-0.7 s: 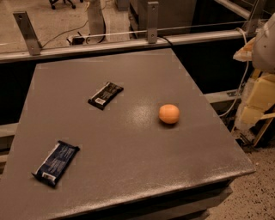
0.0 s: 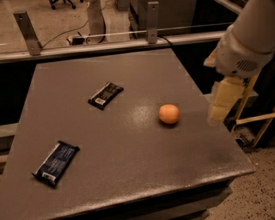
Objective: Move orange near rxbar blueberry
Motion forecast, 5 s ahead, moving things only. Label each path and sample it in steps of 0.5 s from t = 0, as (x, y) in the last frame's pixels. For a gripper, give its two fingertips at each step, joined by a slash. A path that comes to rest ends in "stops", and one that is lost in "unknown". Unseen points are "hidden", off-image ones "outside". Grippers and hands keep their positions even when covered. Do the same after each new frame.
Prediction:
orange: (169, 114) (169, 114) (169, 114) (169, 111) (167, 107) (160, 100) (127, 96) (123, 97) (116, 111) (106, 131) (91, 147)
robot gripper with yellow fingers: (213, 123)/(205, 64) (184, 127)/(175, 77) (173, 128)/(165, 83) (170, 123)/(164, 92) (168, 116)/(163, 98) (161, 110)/(156, 91) (128, 106)/(121, 86) (125, 106)/(117, 87) (119, 122)/(110, 101) (109, 142)/(98, 121) (95, 158)/(82, 136)

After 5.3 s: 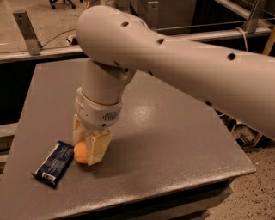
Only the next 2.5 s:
orange: (87, 152) (85, 152) (81, 153) (85, 156) stops
robot gripper with yellow fingers: (91, 164)/(77, 141) (93, 166)/(75, 138) (99, 173)/(68, 128) (111, 174)/(68, 118) (133, 154)/(93, 95) (153, 137)/(115, 74)

